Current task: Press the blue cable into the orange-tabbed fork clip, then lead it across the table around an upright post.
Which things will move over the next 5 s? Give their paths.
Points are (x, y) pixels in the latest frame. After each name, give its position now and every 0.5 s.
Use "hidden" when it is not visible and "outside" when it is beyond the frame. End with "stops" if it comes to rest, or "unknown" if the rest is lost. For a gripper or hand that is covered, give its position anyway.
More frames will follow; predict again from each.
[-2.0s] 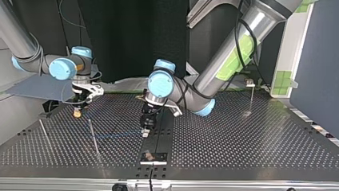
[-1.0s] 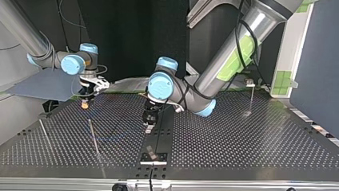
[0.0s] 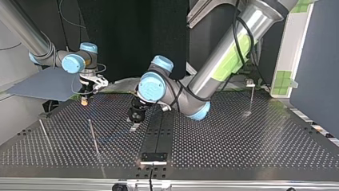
thin blue cable: (113, 136) (112, 138) (111, 139) (110, 140) (108, 142) (106, 141) (105, 138) (104, 135) (102, 133) (100, 132) (98, 130)
robot's left gripper: (132, 126) (137, 119) (141, 125) (139, 125) (144, 128) (144, 128) (143, 127) (145, 128) stops
robot's right gripper: (87, 101) (89, 99) (90, 97) (90, 91) (91, 87) (91, 85) (95, 80) (97, 77) (98, 72) (102, 65) (100, 60)

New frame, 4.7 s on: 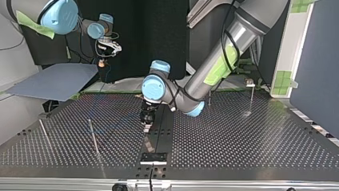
thin blue cable: (99, 131) (98, 130) (96, 125) (96, 123) (106, 111) (143, 71) (142, 69) (141, 71) stops
robot's left gripper: (145, 128) (146, 128) (145, 128) (145, 128) (145, 128) (145, 128) (144, 128) (143, 127) (132, 129) (104, 133) (102, 119)
robot's right gripper: (103, 64) (97, 62) (86, 62) (93, 61) (91, 70) (89, 77) (90, 77) stops

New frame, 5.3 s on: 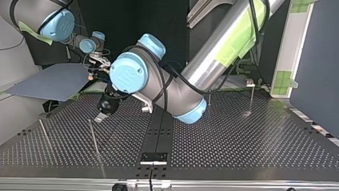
thin blue cable: (142, 73) (142, 73) (143, 74) (143, 75) (143, 76) (143, 82) (141, 88) (140, 91) (138, 93) (135, 95) (130, 97)
robot's left gripper: (100, 115) (106, 115) (119, 115) (126, 118) (125, 118) (127, 111) (137, 103) (140, 100) (137, 100) (129, 100) (129, 99)
robot's right gripper: (93, 77) (94, 77) (94, 77) (95, 77) (96, 78) (96, 86) (91, 98) (90, 101) (89, 103) (86, 104) (77, 100)

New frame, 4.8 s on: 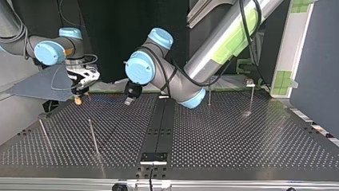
thin blue cable: (132, 95) (126, 99) (119, 104) (119, 102) (120, 100) (121, 99) (122, 97) (124, 96) (124, 95) (124, 95) (123, 98)
robot's left gripper: (129, 99) (126, 97) (116, 97) (102, 103) (98, 108) (106, 106) (102, 100) (107, 106) (107, 106) (108, 107) (108, 111)
robot's right gripper: (81, 99) (69, 104) (52, 108) (54, 109) (58, 109) (59, 110) (64, 109) (69, 109) stops

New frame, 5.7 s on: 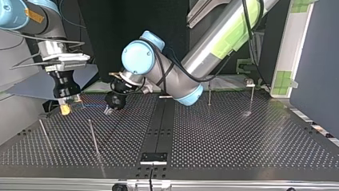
thin blue cable: (122, 103) (120, 111) (114, 120) (109, 129) (108, 142) (109, 140) (110, 135) (111, 132) (111, 132) (109, 133) (109, 134)
robot's left gripper: (109, 114) (116, 119) (113, 125) (112, 135) (114, 147) (114, 141) (117, 139) (121, 131) stops
robot's right gripper: (71, 108) (64, 111) (51, 116) (43, 122) (41, 131) (45, 129) (57, 122) (67, 112) (79, 103) (84, 99) (86, 94)

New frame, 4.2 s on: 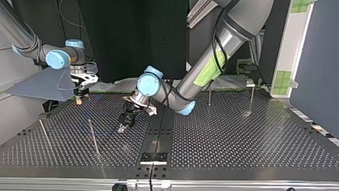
thin blue cable: (110, 132) (109, 133) (109, 136) (109, 141) (106, 140) (104, 136) stops
robot's left gripper: (121, 132) (122, 132) (125, 130) (135, 128) (135, 128) (135, 128) (135, 128) (135, 128) (135, 127) (136, 121) (139, 116)
robot's right gripper: (82, 100) (86, 96) (86, 92) (84, 89) (88, 83) (96, 74) stops

